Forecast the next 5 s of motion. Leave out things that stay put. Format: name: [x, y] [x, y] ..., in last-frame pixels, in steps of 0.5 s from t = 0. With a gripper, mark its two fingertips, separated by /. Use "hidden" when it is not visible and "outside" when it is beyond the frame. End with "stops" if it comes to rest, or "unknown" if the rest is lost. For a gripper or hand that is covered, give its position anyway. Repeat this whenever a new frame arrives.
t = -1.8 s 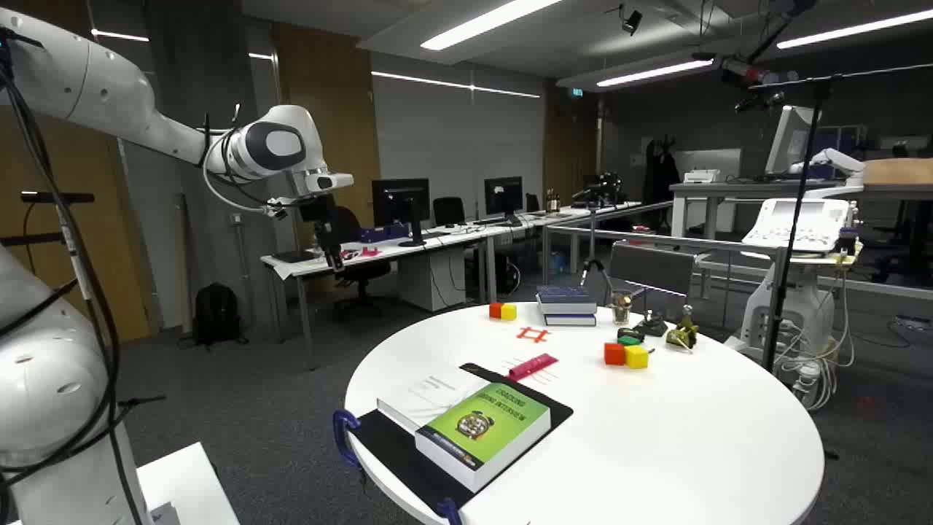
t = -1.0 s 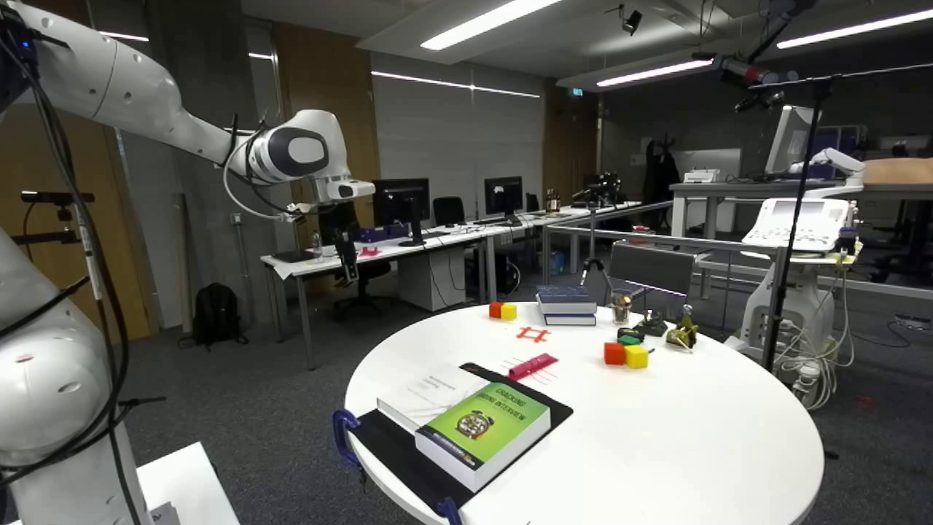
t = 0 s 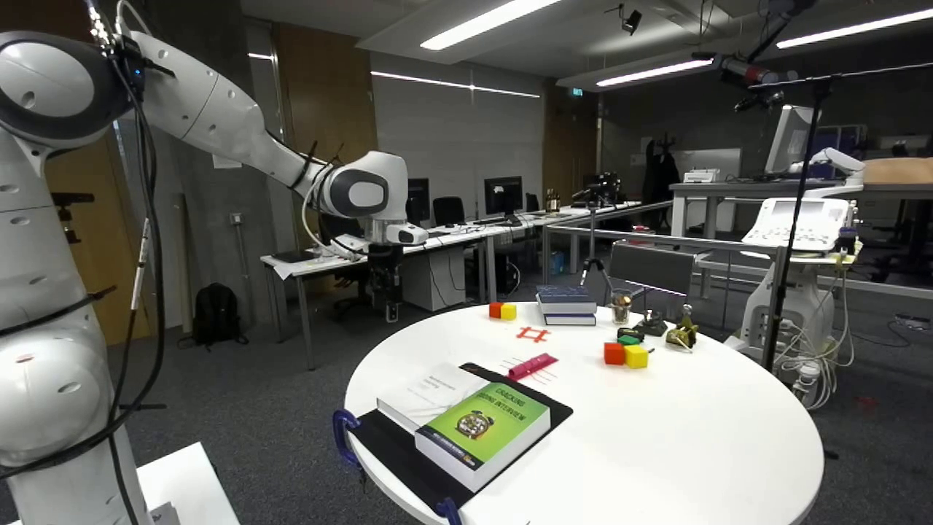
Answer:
gripper: [394, 322]/[380, 309] [417, 340]/[401, 328] [421, 342]/[406, 330] [421, 343]/[405, 330] [419, 352]/[401, 340] [425, 367]/[404, 354] [429, 382]/[407, 369] [439, 387]/[415, 374] [443, 395]/[418, 382] stops

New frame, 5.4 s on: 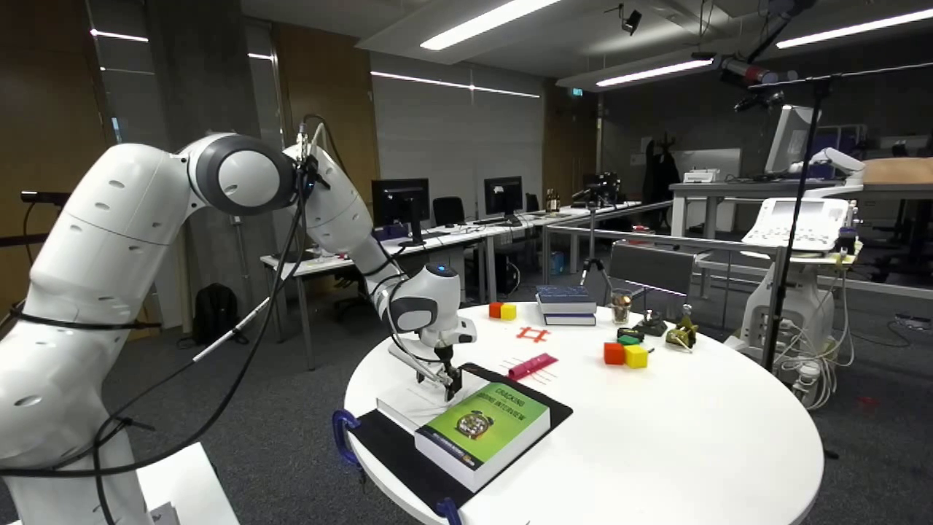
green book: [483, 430] [483, 430] [483, 430] [487, 433] [492, 437] [497, 440] stops
gripper: [449, 399]/[423, 383] [455, 402]/[429, 385] [456, 403]/[430, 386] [459, 405]/[432, 387] [466, 410]/[439, 392] [478, 411]/[451, 392] [483, 409]/[455, 392] [492, 380]/[463, 378] [505, 376]/[477, 381] [504, 383]/[478, 391] [498, 391]/[472, 399]

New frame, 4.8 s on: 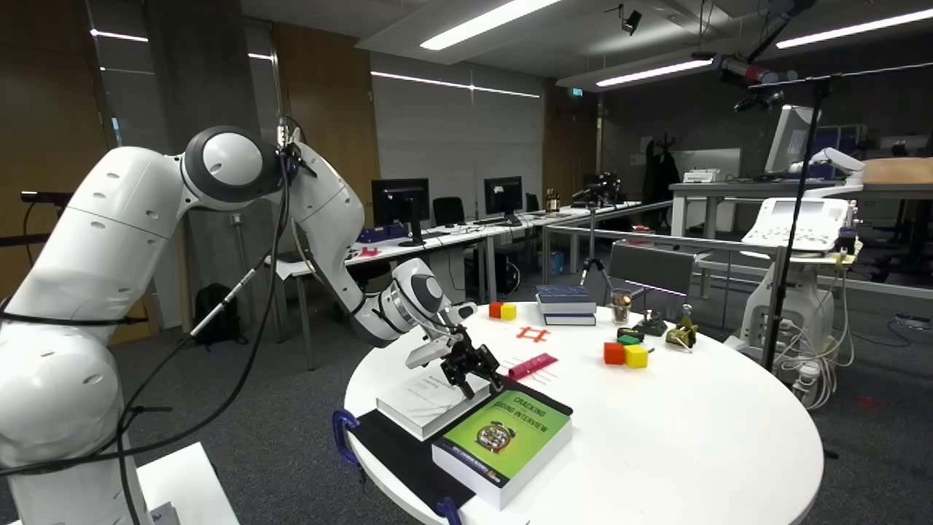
white book: [432, 398] [432, 398] [432, 398] [429, 397] [422, 393] [418, 390] [414, 388] [409, 386] [404, 384] [401, 382] [396, 381]
gripper: [500, 388]/[474, 396] [495, 396]/[469, 401] [492, 404]/[467, 407] [490, 405]/[465, 408] [482, 402]/[457, 404] [478, 399]/[453, 402] [476, 392]/[451, 395] [470, 387]/[446, 389] [467, 387]/[443, 387] [464, 388]/[440, 386] [459, 386]/[435, 384]

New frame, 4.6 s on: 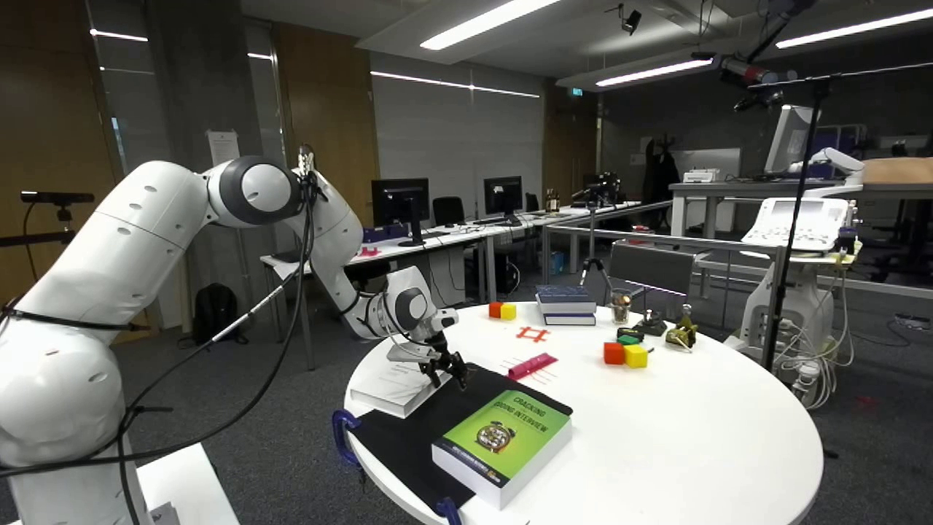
white book: [401, 382] [395, 381] [389, 379] [385, 377] [379, 375] [376, 374] [373, 374] [370, 373] [368, 373] stops
gripper: [464, 388]/[439, 386] [457, 385]/[433, 384] [450, 384]/[426, 383] [444, 382]/[420, 382] [441, 379]/[417, 380] [438, 377]/[414, 379] [436, 374]/[413, 376] [436, 371]/[413, 374] [435, 368]/[411, 371] stops

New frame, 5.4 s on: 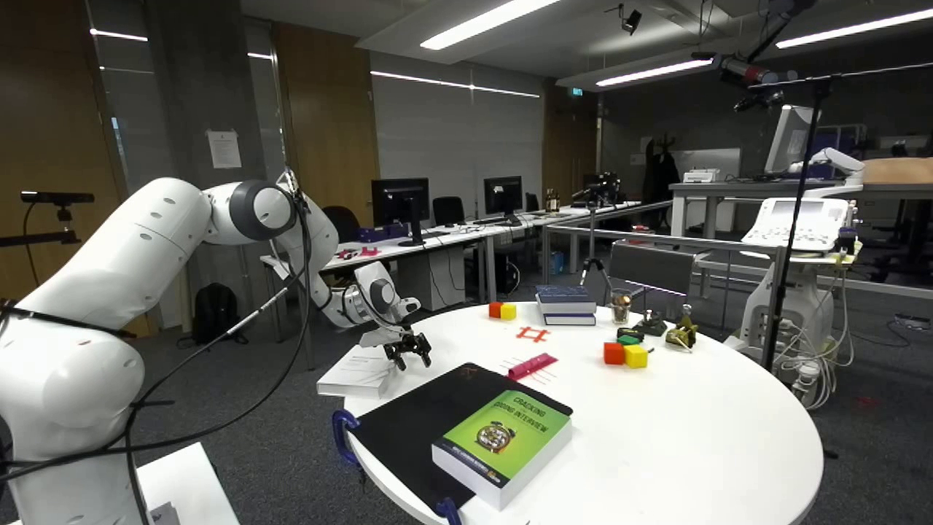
gripper: [428, 365]/[405, 369] [427, 364]/[404, 368] [426, 364]/[403, 368] [439, 358]/[416, 363] [439, 340]/[417, 344] [410, 328]/[388, 331] [386, 334]/[364, 335] stops

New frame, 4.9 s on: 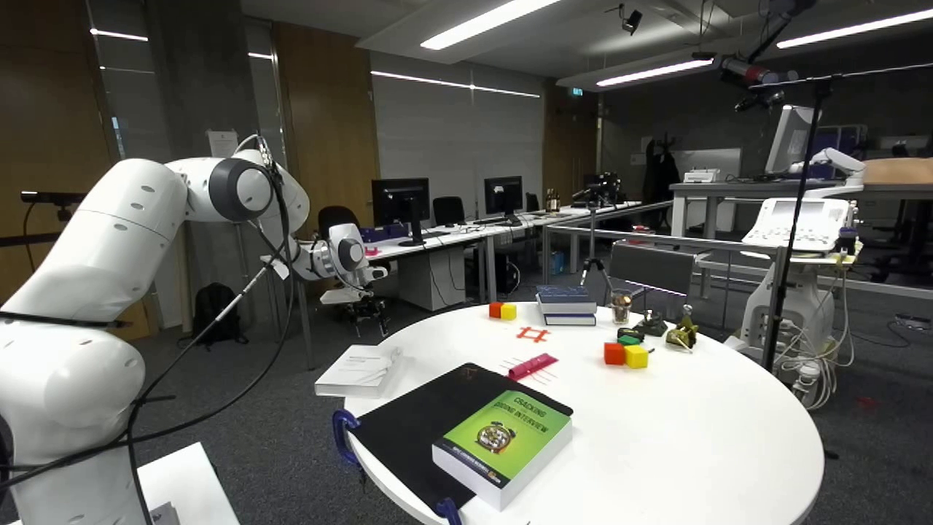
gripper: [386, 334]/[364, 335] [384, 335]/[362, 336] [372, 332]/[351, 335] [356, 336]/[336, 340] [348, 339]/[329, 347] [341, 344]/[323, 356] [337, 347]/[320, 364] [337, 350]/[323, 370] [345, 346]/[334, 369] [349, 345]/[341, 368] [354, 347]/[347, 370]

